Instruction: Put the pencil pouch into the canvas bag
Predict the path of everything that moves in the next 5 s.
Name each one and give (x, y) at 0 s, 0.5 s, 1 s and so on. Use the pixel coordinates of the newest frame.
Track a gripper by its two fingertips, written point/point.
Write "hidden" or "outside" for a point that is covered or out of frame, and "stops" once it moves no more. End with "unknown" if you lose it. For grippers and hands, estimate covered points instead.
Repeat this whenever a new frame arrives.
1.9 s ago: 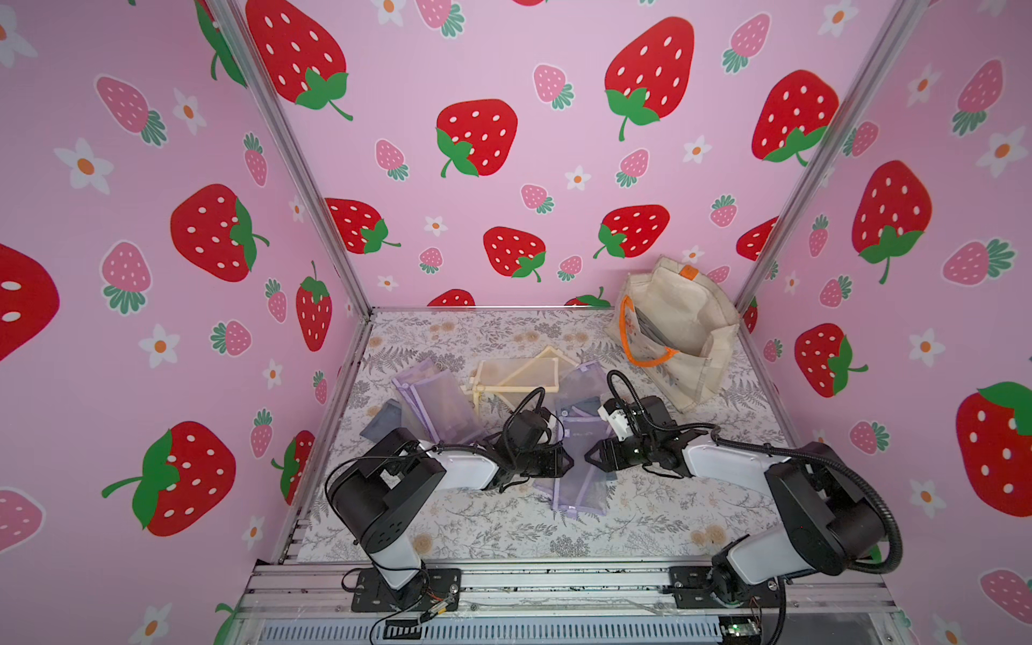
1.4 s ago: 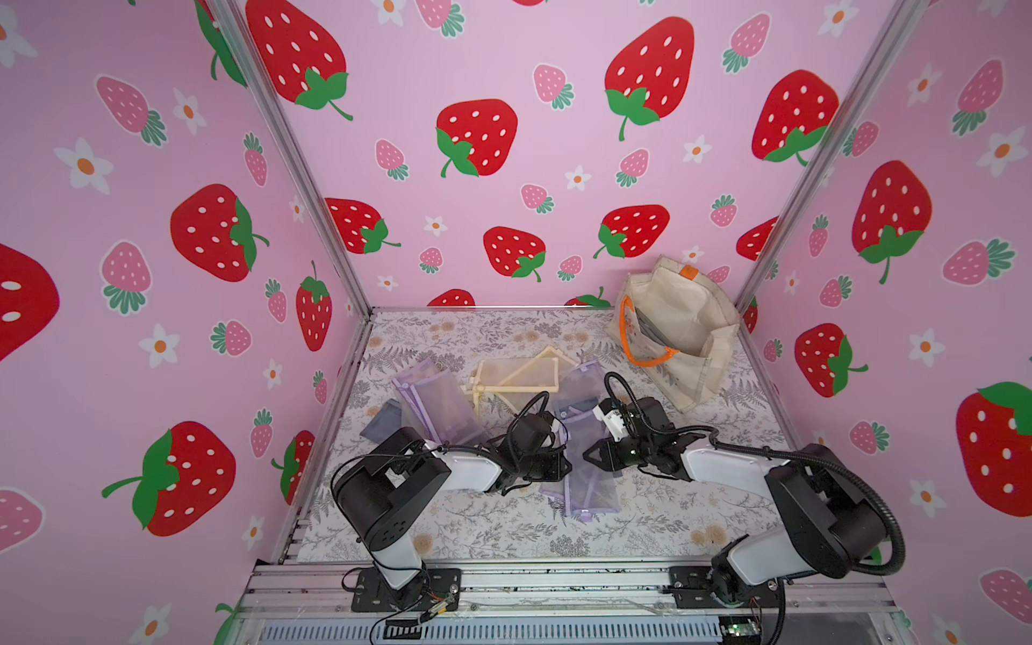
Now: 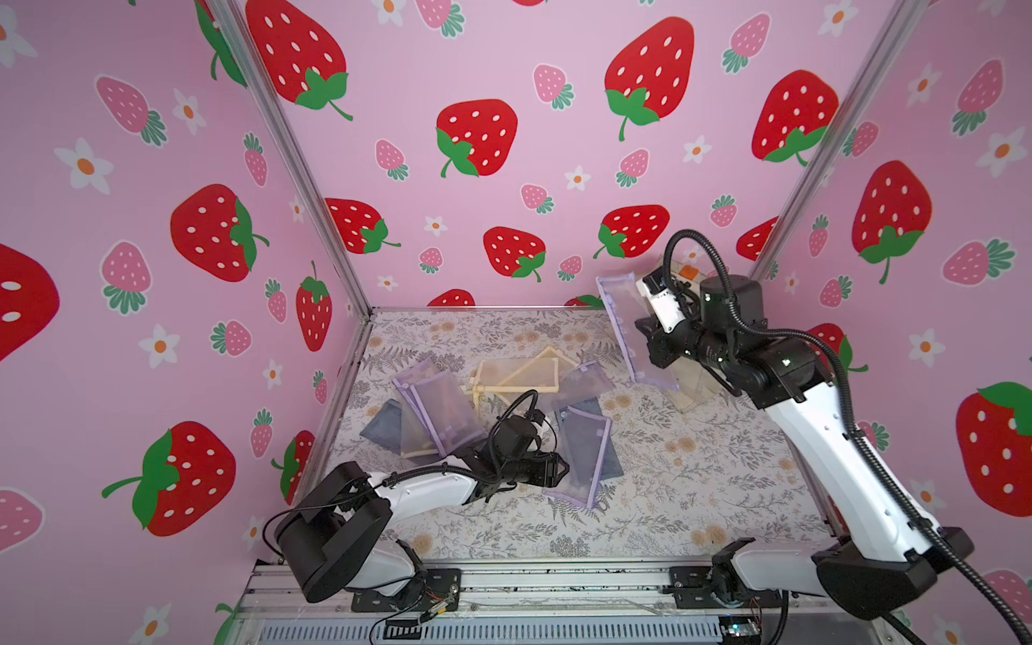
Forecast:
purple mesh pouch: (635, 331) (651, 328) (667, 325) stops
robot's left gripper: (546, 466)/(568, 469) (546, 455)/(574, 463) (541, 448)/(569, 455) stops
robot's right gripper: (638, 323)/(640, 322) (667, 281)/(668, 279) (677, 300)/(678, 299) (671, 318)/(672, 317) (660, 322)/(662, 322) (653, 320)/(657, 318) (665, 333)/(674, 330) (662, 331)/(664, 331) (664, 332)/(665, 332) (668, 330)/(670, 329) (654, 324)/(664, 319)

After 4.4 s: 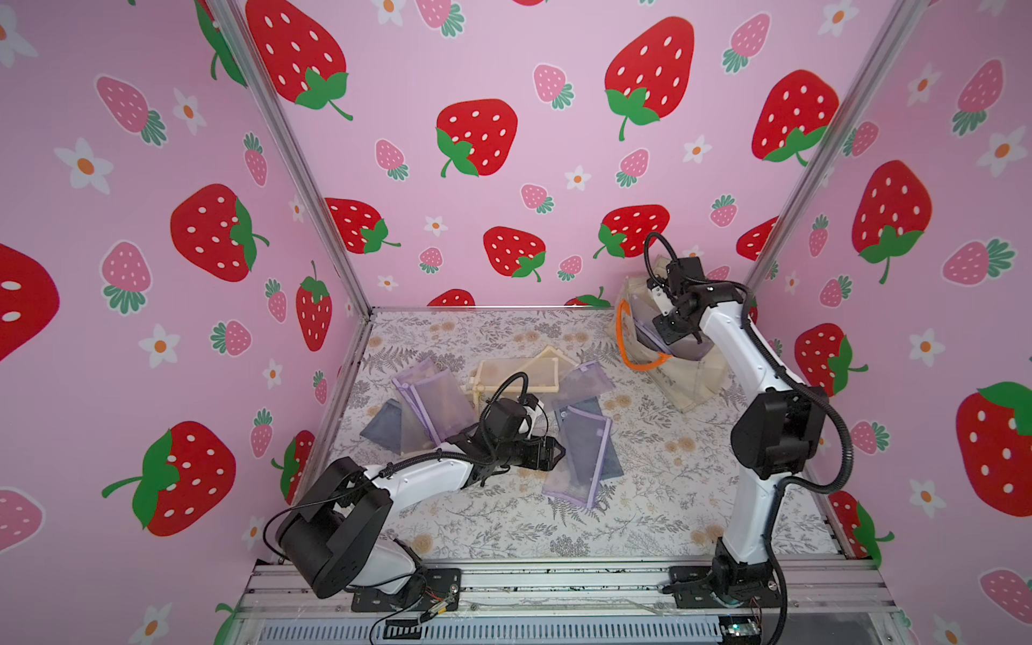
purple mesh pouch: (579, 458) (579, 458) (579, 458) (579, 458) (579, 458) (579, 458) (578, 458) (573, 457) (565, 447) (574, 440) (583, 435)
robot's left gripper: (537, 448)/(564, 452) (537, 447)/(564, 452) (536, 446)/(563, 451) (535, 448)/(562, 452) (530, 450)/(558, 454) (534, 462)/(559, 463) (552, 460)/(571, 461) (563, 463)/(566, 463) (559, 450)/(560, 450) (567, 438)/(568, 438) (575, 443)/(575, 444)
robot's right gripper: (672, 329)/(674, 329) (656, 323)/(667, 318) (654, 331)/(655, 331) (652, 339)/(664, 333) (656, 341)/(684, 330) (604, 465)/(625, 459) (586, 458)/(603, 454) (581, 455)/(597, 451) (584, 449)/(603, 444) (585, 432)/(602, 427) (583, 422)/(588, 420)

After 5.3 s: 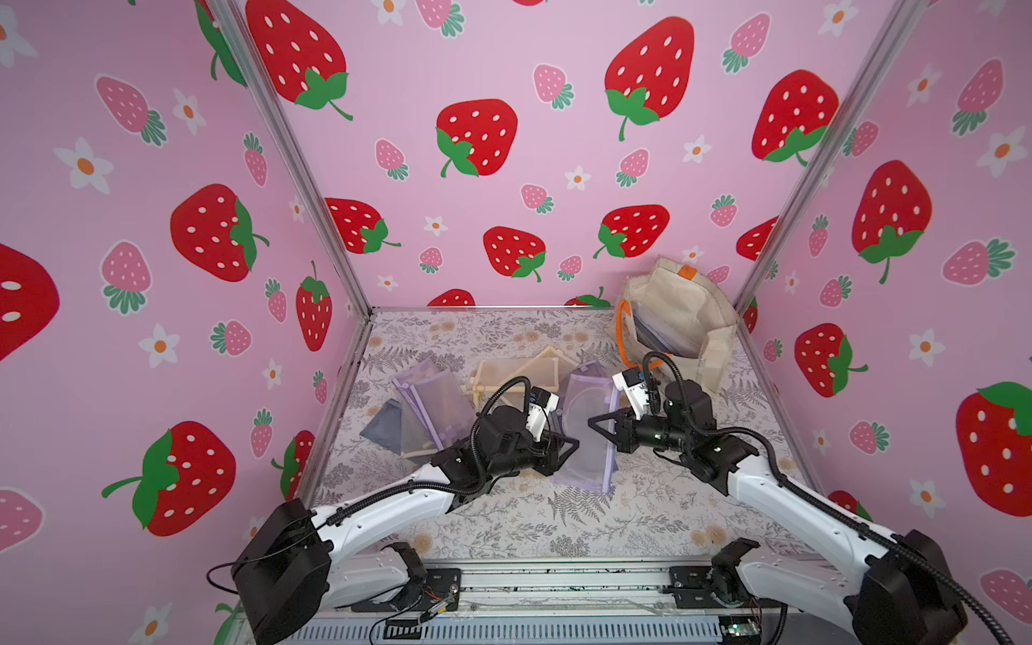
purple mesh pouch: (585, 434) (617, 365) (661, 323) stops
robot's left gripper: (568, 440)/(579, 445) (538, 440)/(570, 449) (527, 440)/(559, 448) (529, 439)/(560, 446) (529, 437)/(559, 443) (529, 437)/(559, 442) (528, 436)/(559, 441) (527, 436)/(557, 441) (521, 449)/(553, 451) stops
robot's right gripper: (588, 423)/(589, 422) (612, 357)/(613, 356) (660, 278)/(661, 277) (670, 305)/(671, 304) (677, 315)/(678, 314) (664, 321)/(665, 320) (653, 329)/(663, 321) (649, 325)/(656, 320) (640, 325)/(667, 309) (600, 438)/(624, 423) (578, 443)/(600, 433)

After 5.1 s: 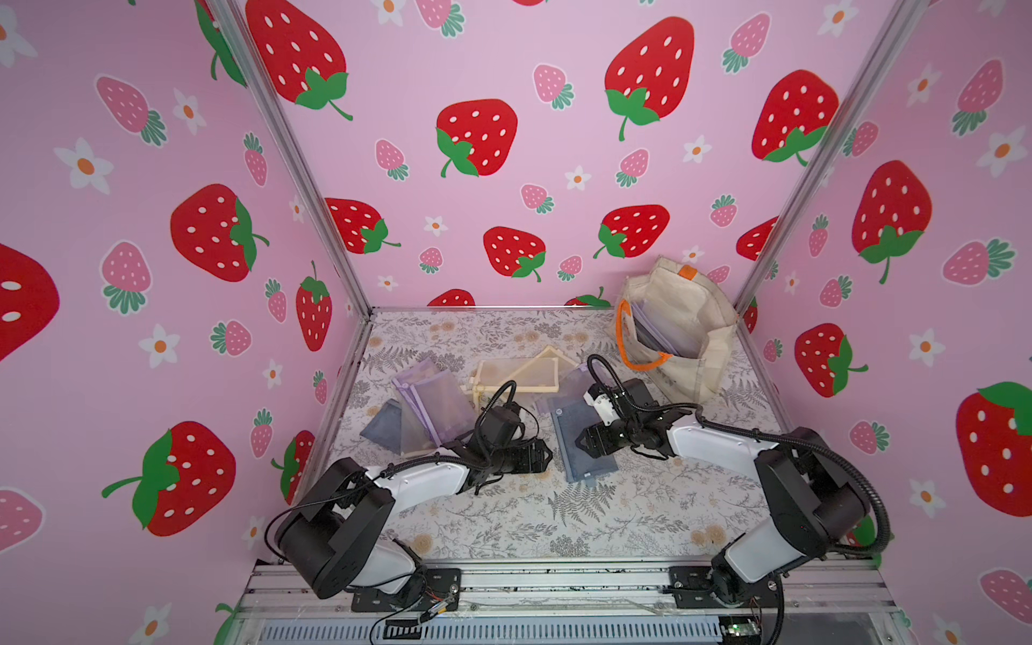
blue-grey mesh pouch: (584, 440) (583, 440) (581, 441) (579, 443) (579, 443) (579, 443) (581, 442) (586, 443) (591, 440) (597, 429) (641, 348)
robot's left gripper: (521, 458)/(552, 456) (531, 453)/(560, 451) (537, 450)/(564, 446) (537, 451)/(563, 447) (534, 454)/(561, 450) (536, 453)/(561, 450) (555, 446)/(575, 443) (563, 449)/(574, 447) (570, 457)/(576, 457) (553, 460)/(574, 460) (529, 451)/(559, 450)
robot's right gripper: (576, 443)/(598, 435) (571, 449)/(592, 442) (567, 449)/(586, 443) (564, 451)/(583, 444) (567, 456)/(587, 450) (583, 443)/(604, 438) (581, 446)/(601, 443) (578, 443)/(594, 442) (584, 444)/(590, 444) (597, 434)/(598, 434) (631, 345)/(633, 344)

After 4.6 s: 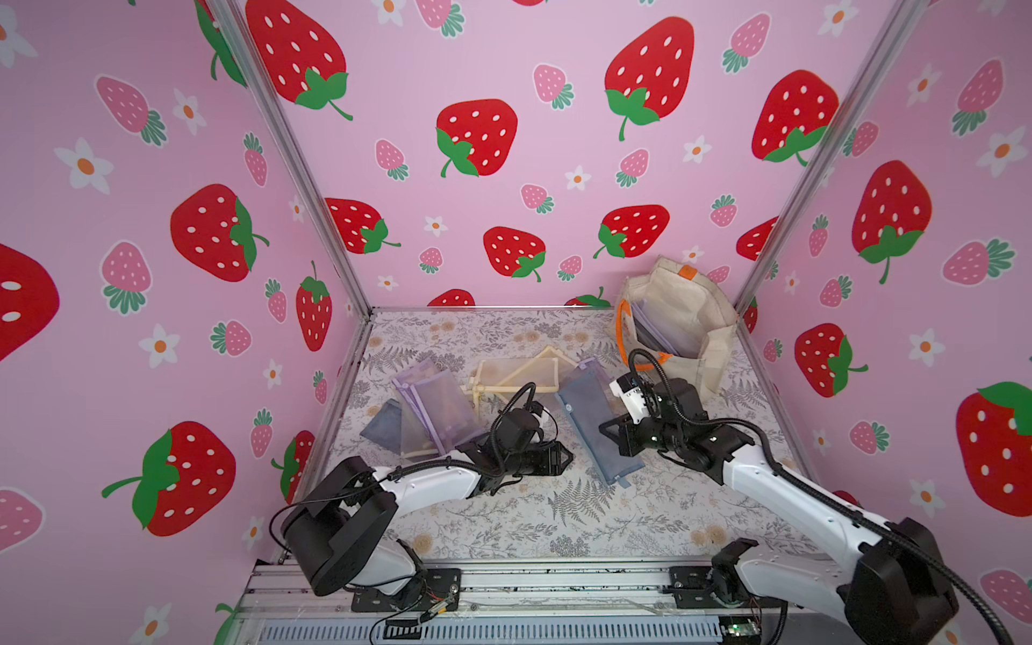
blue-grey mesh pouch: (600, 424) (647, 336) (677, 284) (680, 290) (680, 304) (670, 313) (659, 322) stops
robot's left gripper: (550, 458)/(572, 457) (528, 450)/(560, 450) (533, 455)/(565, 455) (535, 448)/(566, 447) (535, 446)/(566, 444) (536, 444)/(566, 442) (534, 446)/(564, 443) (533, 446)/(563, 444) (533, 447)/(563, 444) (528, 439)/(560, 438) (515, 395)/(551, 393)
robot's right gripper: (601, 428)/(602, 428) (640, 332)/(641, 331) (677, 284)/(679, 283) (679, 297)/(681, 296) (681, 311)/(683, 310) (677, 319)/(678, 318) (663, 331)/(667, 328) (658, 330)/(659, 329) (655, 336)/(657, 334) (628, 326)/(660, 306) (620, 374)/(655, 353)

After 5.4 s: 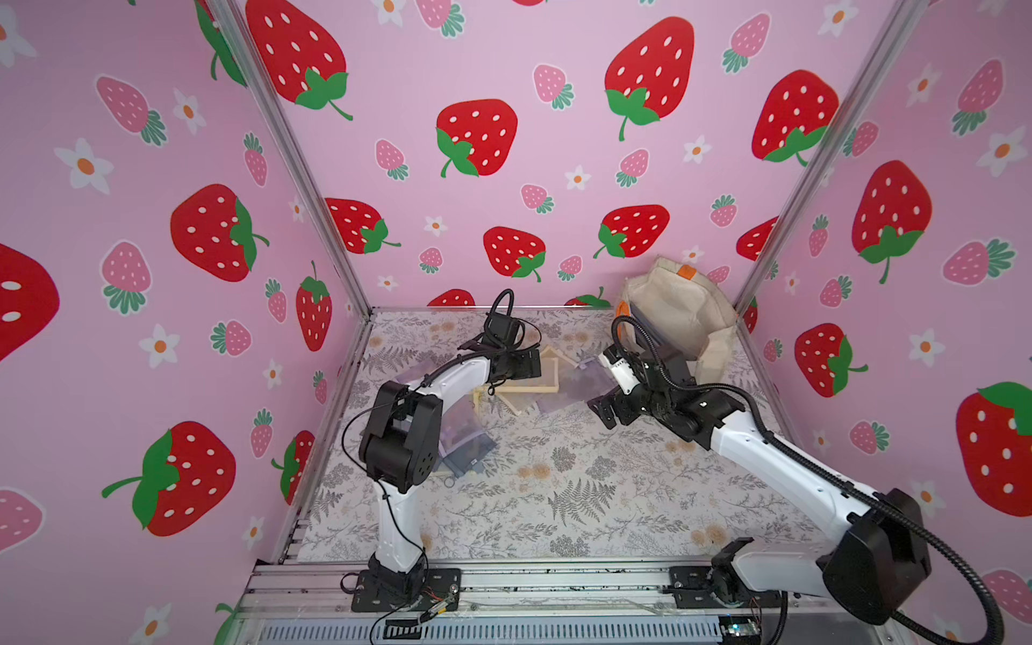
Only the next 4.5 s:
cream mesh pouch: (518, 376) (531, 401) (543, 426) (545, 454) (544, 456) (554, 468) (558, 469) stops
cream mesh pouch: (535, 381) (539, 392) (542, 403) (539, 418) (537, 420) (531, 421) (526, 422) stops
robot's left gripper: (509, 371)/(541, 367) (519, 387)/(549, 383) (551, 438)/(581, 436) (522, 424)/(554, 421) (521, 442)/(549, 439) (535, 460)/(556, 458) (546, 469)/(551, 469) (546, 462)/(547, 462) stops
robot's right gripper: (589, 403)/(621, 381) (584, 403)/(615, 382) (592, 436)/(624, 419) (584, 460)/(611, 447) (564, 471)/(585, 460) (560, 466)/(578, 457) (563, 462)/(580, 453) (564, 461)/(588, 448) (569, 466)/(590, 456) (562, 470)/(578, 463)

